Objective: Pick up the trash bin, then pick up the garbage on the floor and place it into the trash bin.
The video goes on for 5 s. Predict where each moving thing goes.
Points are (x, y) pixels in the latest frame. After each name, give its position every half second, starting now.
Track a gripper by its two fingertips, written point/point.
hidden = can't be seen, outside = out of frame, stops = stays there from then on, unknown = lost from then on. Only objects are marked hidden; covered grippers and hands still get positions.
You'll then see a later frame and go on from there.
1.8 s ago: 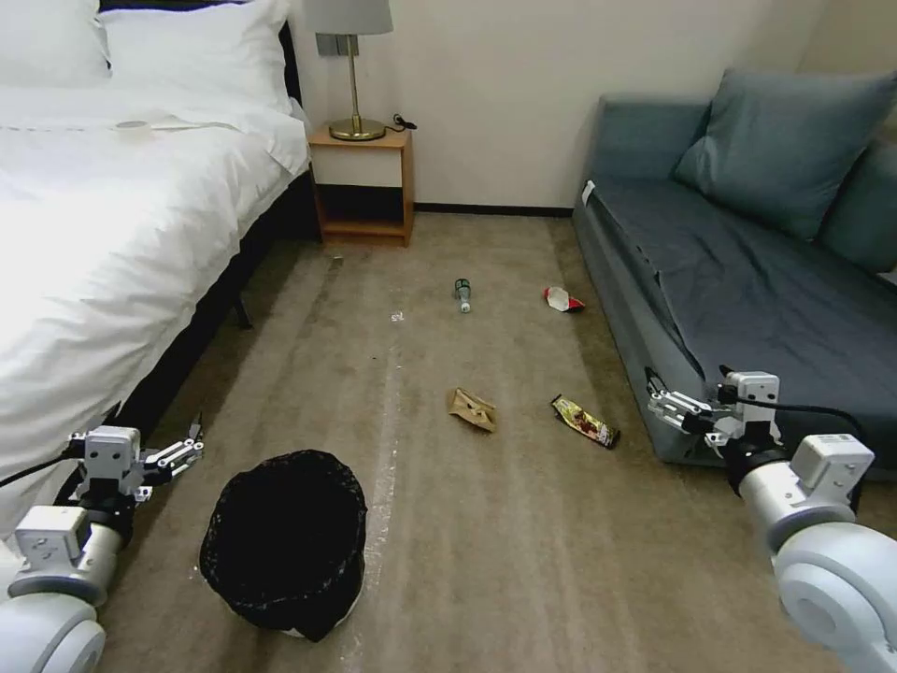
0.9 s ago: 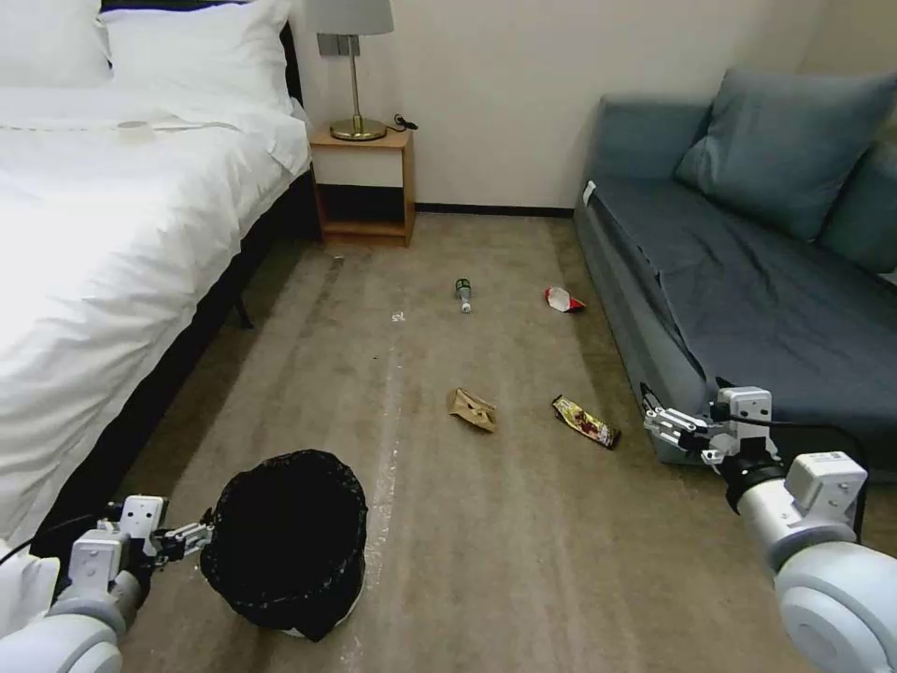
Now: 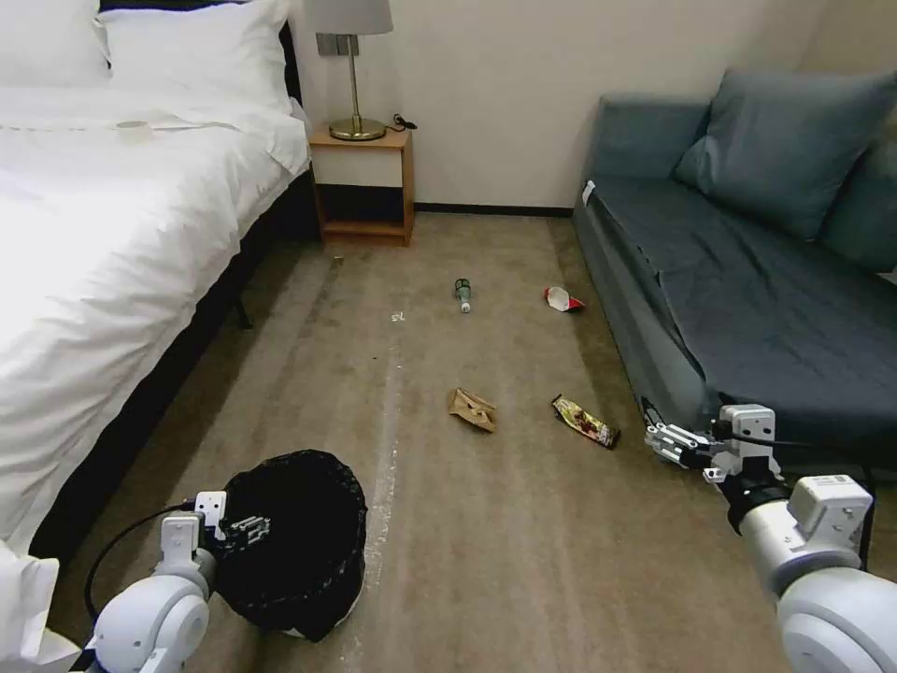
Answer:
black-lined trash bin: (285, 544) (285, 544) (282, 548) (259, 534) (237, 520) (214, 506) (205, 479) (206, 447) (214, 441) (216, 434) (217, 432)
robot's left gripper: (205, 515)/(266, 513) (200, 521)/(257, 518) (215, 524)/(236, 523) (221, 520)/(230, 520) (203, 494)/(208, 495) (149, 474)/(153, 475) (122, 430)/(126, 430) (127, 411)/(132, 411) (133, 400)/(138, 401) (134, 390)/(138, 391) (135, 389)/(139, 389)
robot's right gripper: (722, 397)/(644, 401) (721, 398)/(644, 402) (716, 393)/(639, 397) (717, 394)/(639, 397) (718, 400)/(639, 403) (701, 410)/(625, 416) (692, 421)/(617, 430) (693, 437)/(622, 445) (699, 433)/(629, 440) (705, 438)/(635, 443) (703, 443)/(635, 449)

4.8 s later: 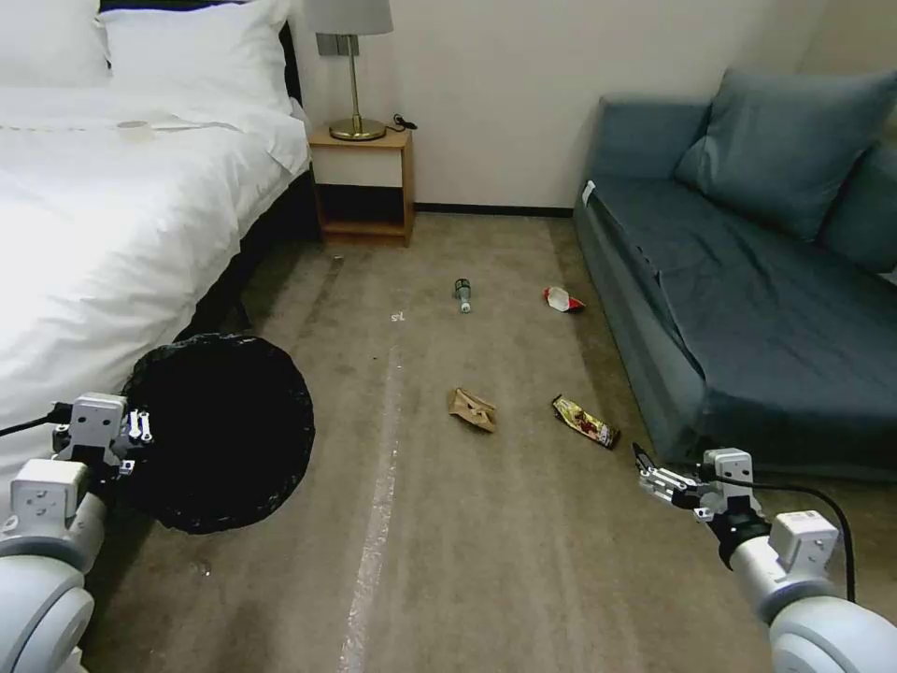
black-lined trash bin: (216, 432) (218, 433) (219, 433) (219, 432) (220, 432) (221, 430) (221, 429) (224, 430) (224, 430) (240, 431) (255, 432)
brown paper bag: (472, 409) (472, 420) (473, 434) (474, 453) (475, 473) (478, 496) (481, 522) (484, 552) (484, 561) stops
yellow and black snack wrapper: (586, 422) (588, 433) (593, 447) (599, 467) (605, 487) (614, 512) (624, 540) (635, 573) (638, 580) stops
robot's left gripper: (134, 390)/(139, 391) (135, 390)/(140, 391) (137, 392)/(142, 392) (137, 387)/(141, 388) (139, 389)/(144, 389) (140, 387)/(145, 388) (141, 386)/(146, 387) (143, 389)/(147, 389) (142, 389)/(146, 389) (158, 376)/(162, 376) (177, 389)/(181, 390)
robot's right gripper: (704, 441)/(635, 447) (703, 445)/(634, 450) (701, 445)/(634, 451) (699, 445)/(633, 450) (699, 449)/(633, 454) (700, 451)/(633, 457) (700, 451)/(633, 457) (701, 454)/(634, 460) (692, 459)/(627, 467) (630, 501)/(578, 512) (560, 522)/(515, 537)

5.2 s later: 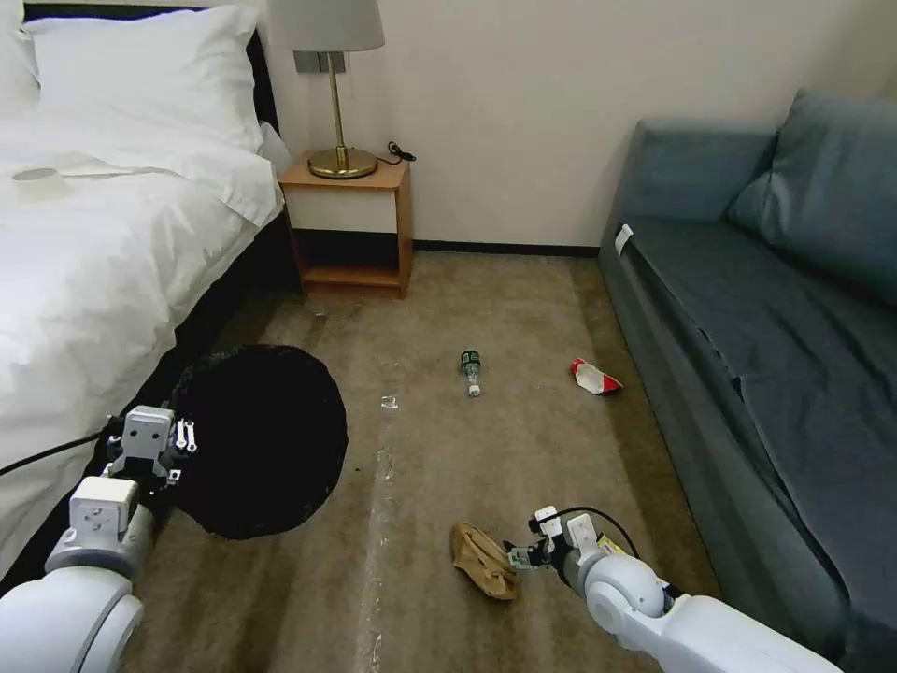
black-lined trash bin: (256, 440) (255, 445) (257, 451) (257, 461) (256, 462) (257, 460) (278, 458) (313, 454) (329, 446) (344, 438) (344, 438)
brown paper bag: (484, 561) (484, 561) (484, 561) (481, 564) (487, 562) (499, 542) (519, 472) (510, 405) (446, 397) (383, 390) (354, 417)
robot's left gripper: (181, 397)/(185, 398) (178, 398)/(182, 399) (182, 407)/(185, 408) (184, 411)/(187, 411) (181, 412)/(185, 412) (181, 415)/(184, 415) (196, 411)/(199, 411) (270, 423)/(273, 423) (286, 415)/(288, 416) (289, 407)/(292, 407) (283, 406)/(286, 406)
robot's right gripper: (548, 526)/(504, 544) (530, 543)/(490, 567) (516, 551)/(478, 577) (504, 563)/(471, 587) (491, 572)/(479, 581) (492, 567)/(492, 567) (515, 485)/(514, 485) (510, 401)/(510, 401) (428, 386)/(428, 386) (370, 405)/(370, 405) (356, 408)/(344, 412)

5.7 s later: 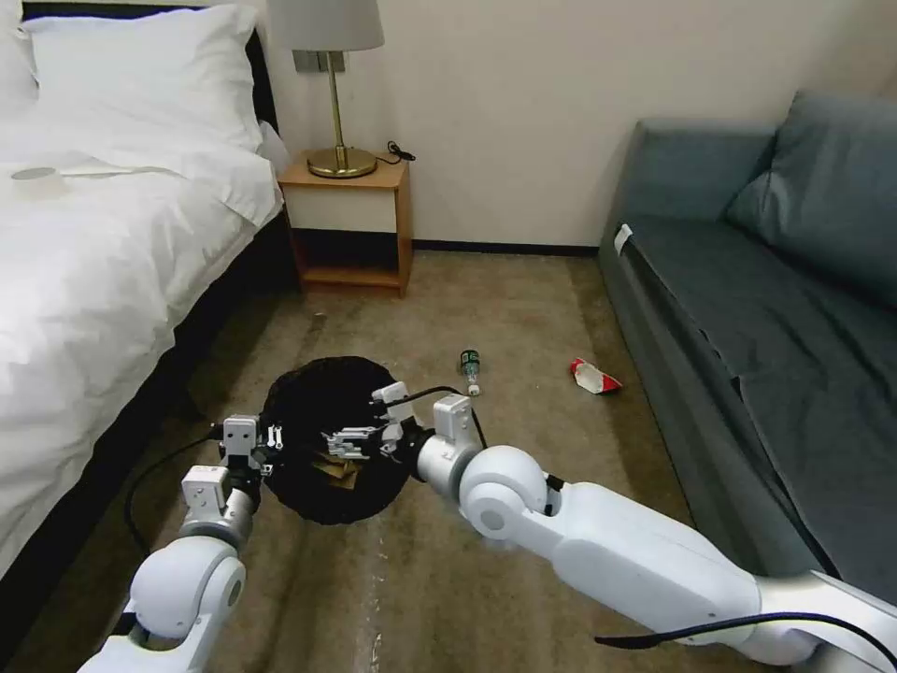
black-lined trash bin: (336, 440) (320, 444) (299, 454) (297, 462) (304, 463) (308, 466) (307, 467) (306, 468) (311, 468) (319, 467) (346, 467)
brown paper bag: (327, 467) (308, 470) (290, 480) (289, 486) (298, 487) (303, 490) (302, 490) (301, 491) (308, 490) (313, 488) (337, 488)
yellow and black snack wrapper: hidden (638, 580) (638, 580) (638, 580) (638, 580) (636, 580) (632, 580) (627, 580) (634, 586) (639, 574) (631, 503)
robot's left gripper: (275, 410)/(277, 410) (255, 413)/(258, 413) (235, 423)/(237, 424) (232, 432)/(235, 432) (237, 430)/(240, 431) (248, 431)/(251, 431) (243, 434)/(246, 435) (241, 434)/(244, 434) (246, 433)/(249, 434) (253, 432)/(256, 433) (282, 430)/(285, 430)
robot's right gripper: (366, 404)/(314, 426) (488, 412)/(440, 431) (570, 463)/(528, 477) (615, 509)/(572, 520) (646, 543)/(603, 555) (646, 557)/(603, 568) (630, 563)/(599, 572) (619, 567)/(605, 571) (621, 573)/(620, 573) (622, 565)/(622, 565) (610, 487)/(610, 487)

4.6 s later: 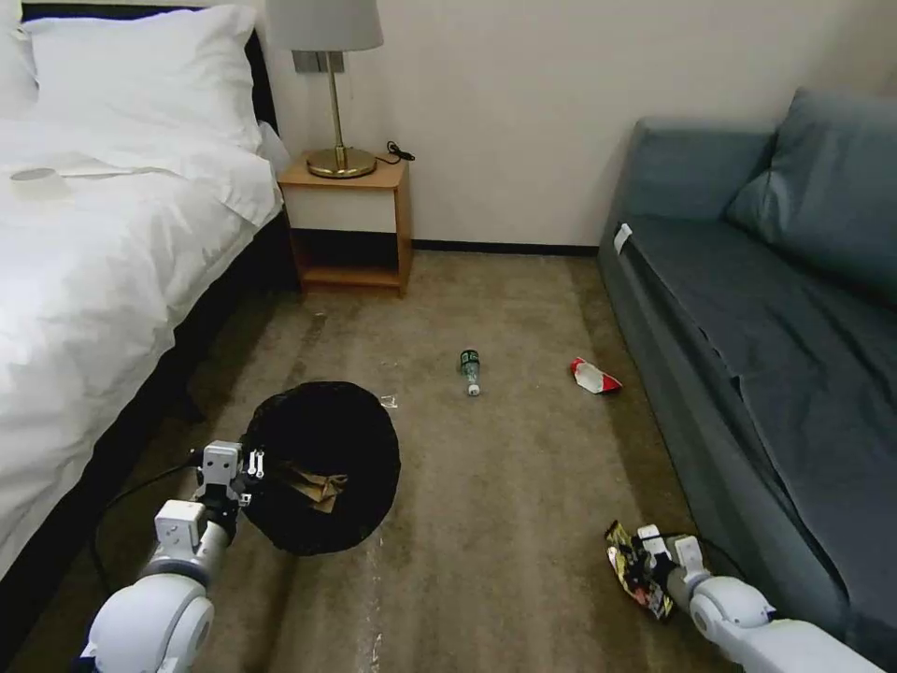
black-lined trash bin: (321, 467) (352, 467) (377, 454) (388, 430) (384, 426) (376, 428) (361, 430) (339, 430) (329, 433) (330, 437) (331, 441)
brown paper bag: (314, 488) (343, 488) (364, 475) (377, 453) (373, 450) (371, 453) (356, 455) (334, 453) (324, 452) stops
yellow and black snack wrapper: (639, 571) (629, 487) (597, 418) (464, 384) (385, 370) hidden hidden hidden hidden hidden hidden
robot's left gripper: (258, 431)/(260, 431) (290, 430)/(293, 430) (320, 417)/(322, 418) (328, 396)/(330, 397) (324, 393)/(326, 394) (314, 398)/(317, 398) (292, 400)/(295, 400) (265, 399)/(268, 399) (252, 396)/(255, 397) stops
robot's right gripper: (622, 549)/(621, 549) (609, 467)/(609, 467) (564, 388)/(564, 388) (455, 361)/(455, 361) (369, 347)/(368, 347) (369, 345)/(347, 356) (492, 294)/(442, 298) (651, 385)/(595, 386) (713, 397)/(653, 394) (711, 433)/(651, 431) (708, 434)/(649, 432)

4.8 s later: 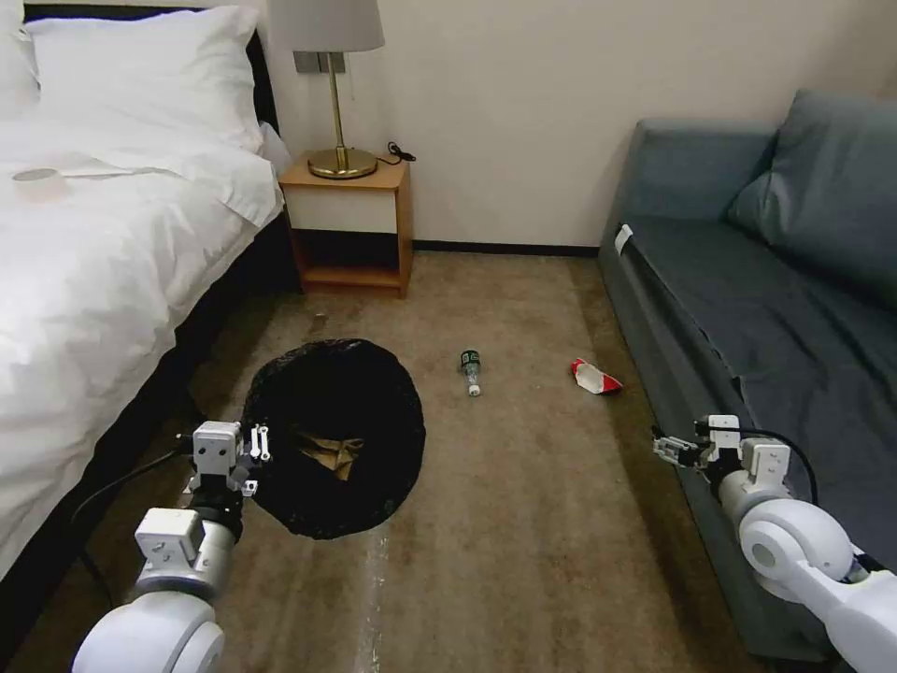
black-lined trash bin: (334, 437) (327, 446) (325, 446) (323, 446) (322, 445) (322, 445) (323, 447) (326, 451) (324, 451) (320, 450) (316, 449)
robot's left gripper: (259, 400)/(262, 400) (250, 408)/(253, 408) (250, 406)/(253, 407) (248, 407)/(252, 407) (246, 407)/(250, 407) (248, 406)/(251, 406) (250, 408)/(253, 408) (253, 411)/(257, 412) (262, 406)/(265, 406) (270, 404)/(274, 405) (244, 410)/(247, 411)
robot's right gripper: (712, 431)/(653, 429) (699, 435)/(641, 433) (694, 433)/(637, 431) (687, 439)/(631, 437) (684, 441)/(628, 439) (682, 443)/(627, 442) (681, 446)/(626, 445) (681, 450)/(626, 448) (701, 453)/(643, 454) (768, 490)/(704, 501) (758, 497)/(697, 510)

